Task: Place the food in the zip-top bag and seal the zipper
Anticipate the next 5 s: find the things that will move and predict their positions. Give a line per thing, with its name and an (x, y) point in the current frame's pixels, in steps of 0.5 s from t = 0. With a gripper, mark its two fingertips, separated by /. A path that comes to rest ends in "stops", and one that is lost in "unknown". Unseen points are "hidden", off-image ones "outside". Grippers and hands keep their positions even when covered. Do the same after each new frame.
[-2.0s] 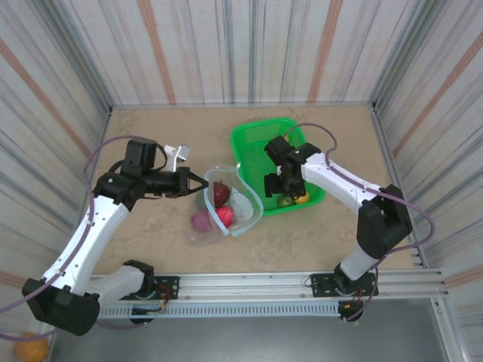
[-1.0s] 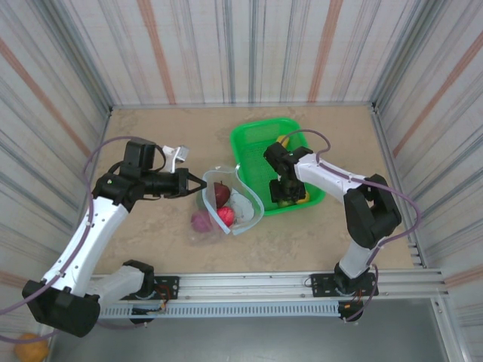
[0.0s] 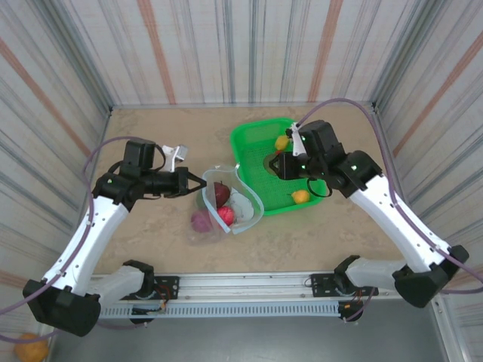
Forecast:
round green fruit: (272, 164) (245, 177) (219, 190) (208, 199) (201, 206) (197, 210) stops
robot's right gripper: (271, 165)/(282, 164) (241, 192)/(250, 185) (218, 202)/(228, 194) (202, 203)/(214, 194) (202, 203)/(217, 194) (217, 194)/(223, 190) (259, 166)/(272, 163) (272, 157)/(290, 157) (276, 157)/(298, 156) (271, 161)/(288, 160) (271, 165)/(283, 165)

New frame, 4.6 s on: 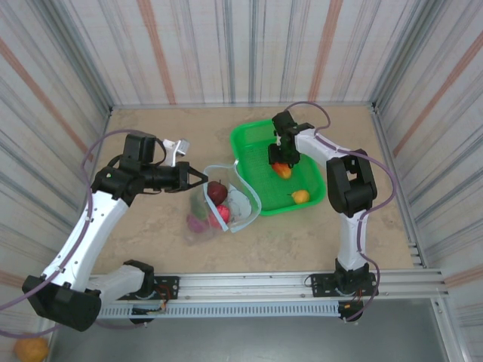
round green fruit: (198, 210) (199, 210) (200, 210) (199, 210) (207, 212) (209, 216) (211, 224) (211, 230) (205, 228) stops
red-orange mango: (281, 167) (278, 167) (269, 159) (252, 161) (223, 187) (220, 193) (220, 196) stops
robot's left gripper: (207, 180)/(207, 180) (207, 180)/(208, 180) (207, 180)/(207, 180) (208, 178)/(208, 178) (209, 176)/(210, 176) (209, 175)/(209, 175) (206, 175)/(206, 175) (197, 178)/(197, 178) (197, 175)/(197, 175) (201, 175)/(201, 175) (201, 174)/(201, 174)
robot's right gripper: (271, 161)/(285, 161) (272, 165)/(283, 165) (275, 141)/(285, 141) (249, 160)/(257, 156) (219, 185)/(227, 179) (209, 198)/(223, 189) (211, 196)/(224, 188) (224, 176)/(235, 169) (277, 168)/(293, 168) (285, 188)/(305, 190) (287, 188)/(306, 192)

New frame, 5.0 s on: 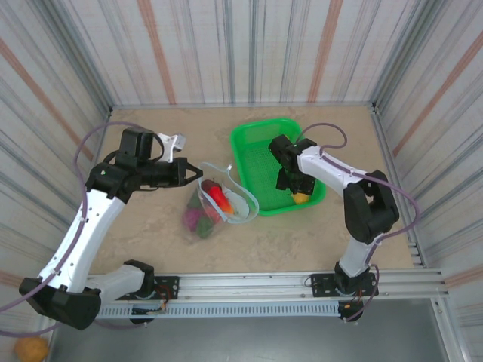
round green fruit: (204, 227) (205, 227) (205, 227) (205, 227) (206, 226) (206, 228) (206, 228) (208, 230) stops
small orange pear: (300, 197) (300, 197) (264, 202) (264, 202) (263, 203) (266, 203) (270, 189) (252, 179) (225, 186) (212, 194) (208, 201)
robot's right gripper: (287, 188)/(306, 192) (288, 189)/(306, 192) (278, 188)/(296, 192) (261, 189)/(283, 191) (257, 201)/(277, 201) (258, 205)/(273, 204) (264, 191)/(278, 191) (246, 185)/(259, 178) (218, 202)/(230, 193) (203, 202)/(222, 191) (221, 185)/(235, 177)

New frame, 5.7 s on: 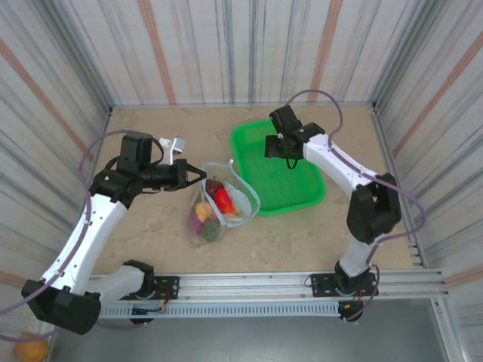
yellow lemon-like fruit: hidden (281, 143) (281, 143) (281, 143) (253, 148) (240, 171) (222, 189) (216, 196) (217, 207) (218, 217) (216, 220)
bright red apple: (218, 211) (217, 209) (217, 209) (216, 209) (216, 210) (217, 210) (217, 210) (215, 210) (213, 211) (211, 212) (208, 213)
robot's left gripper: (205, 176)/(205, 176) (206, 180)/(206, 180) (206, 180)/(206, 179) (206, 180)/(206, 180) (206, 181)/(206, 181) (207, 181)/(207, 181) (208, 180)/(208, 180) (207, 180)/(207, 180) (206, 180)/(206, 180) (202, 180)/(202, 180) (190, 180)/(191, 180)
robot's right gripper: (269, 150)/(288, 151) (271, 140)/(291, 142) (274, 143)/(289, 145) (278, 146)/(288, 147) (262, 139)/(273, 139) (235, 188)/(244, 181) (217, 193)/(226, 187) (212, 200)/(228, 190) (226, 185)/(238, 177) (257, 176)/(269, 172) (271, 188)/(275, 187)

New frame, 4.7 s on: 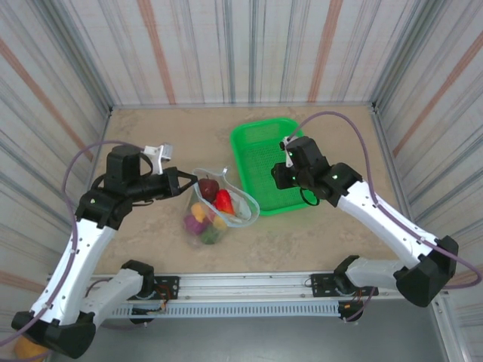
clear zip-top bag: (218, 208) (213, 209) (207, 208) (210, 209) (216, 210) (221, 204) (226, 195) (232, 194) (237, 215) (238, 219) (235, 215)
green plastic basket: (277, 166) (277, 166) (278, 159) (279, 144) (279, 139) stops
red-orange mango: (224, 203) (220, 203) (211, 201) (213, 202) (220, 204) (224, 199) (228, 192) (234, 193) (240, 214) (242, 219) (243, 216)
small orange pear: (198, 212) (195, 213) (189, 212) (192, 213) (196, 213) (201, 209) (209, 200) (217, 202) (223, 224) (225, 227) (228, 226)
yellow lemon-like fruit: (219, 221) (215, 219) (210, 217) (214, 219) (219, 221) (224, 216) (229, 208) (237, 208) (244, 224) (247, 225) hidden
dark red apple: (208, 189) (203, 190) (195, 190) (198, 191) (205, 192) hidden hidden hidden (214, 212) stops
bright red apple: (211, 212) (206, 213) (199, 214) (202, 215) (207, 216) (212, 206) (221, 190) (228, 185) hidden hidden hidden
purple onion: (195, 223) (191, 225) (185, 225) (187, 226) (192, 227) hidden hidden hidden hidden hidden hidden
grey toy fish: (239, 207) (235, 207) (228, 203) (230, 202) (237, 205) (239, 199) (241, 188) (245, 186) (247, 204) (246, 209) hidden
robot's left gripper: (196, 179)/(196, 179) (187, 180)/(187, 180) (188, 179)/(188, 179) (193, 180)/(193, 180) (203, 181)/(203, 181) (210, 184)/(210, 184) (197, 160)/(204, 165) (202, 173)/(212, 184) (211, 181)/(218, 198) (226, 198)/(226, 198) (219, 188)/(219, 188)
robot's right gripper: (272, 173)/(282, 171) (260, 207)/(264, 206) (253, 222)/(265, 217) (252, 189)/(266, 185) (233, 183)/(248, 176) (228, 181)/(230, 180) (226, 164)/(226, 164) (220, 169)/(220, 169) (224, 201)/(224, 201) (225, 205)/(225, 205) (236, 192)/(234, 184)

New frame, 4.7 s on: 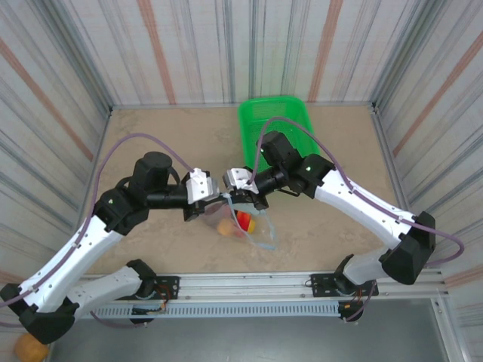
clear zip-top bag: (239, 219) (233, 212) (230, 208) (230, 208) (231, 208) (230, 207) (225, 204) (222, 202) (224, 209) (227, 222) (217, 206)
red-orange mango: (244, 219) (243, 214) (243, 211) (243, 211) (244, 211) (244, 210) (238, 207) (234, 204) (238, 211) (244, 220) (232, 198)
small orange pear: (226, 227) (229, 226) (232, 225) (232, 225) (233, 225) (233, 224) (227, 221) (222, 218) (229, 227) (239, 237) (229, 210)
yellow lemon-like fruit: (248, 224) hidden hidden hidden (248, 221) (248, 220) (245, 217) (242, 214) (249, 220) (256, 229) (244, 207)
dark red apple: (214, 212) (212, 216) (211, 218) (211, 218) (212, 218) (212, 216) (206, 213) (201, 212) (207, 222) (215, 237) (198, 219)
bright red apple: hidden hidden (221, 207) (221, 207) (222, 208) (223, 207) (218, 204) (214, 202) (221, 211) (229, 227) (219, 220)
purple onion: hidden hidden (220, 229) (220, 229) (221, 230) (221, 229) (218, 226) (215, 225) (225, 234) (242, 248) (234, 230)
grey toy fish: (246, 209) hidden hidden hidden hidden hidden hidden hidden hidden hidden (207, 194)
dark green avocado: hidden hidden (195, 219) (195, 219) (196, 219) (197, 217) (192, 215) (189, 213) (197, 224) (213, 244) (208, 241)
robot's left gripper: (225, 198)/(225, 198) (215, 180)/(215, 180) (219, 184)/(219, 184) (219, 184)/(219, 184) (217, 184)/(217, 184) (213, 183)/(213, 183) (194, 174)/(194, 175) (182, 170)/(182, 170) (184, 184)/(184, 184) (186, 201)/(186, 201) (174, 180)/(174, 180)
robot's right gripper: (225, 204)/(225, 203) (240, 177)/(240, 168) (223, 182)/(221, 171) (220, 184)/(218, 175) (219, 183)/(219, 182) (228, 185)/(228, 183) (257, 194)/(258, 192) (273, 194)/(274, 193) (284, 196)/(285, 194) (269, 204)/(270, 202) (270, 167)/(280, 160)

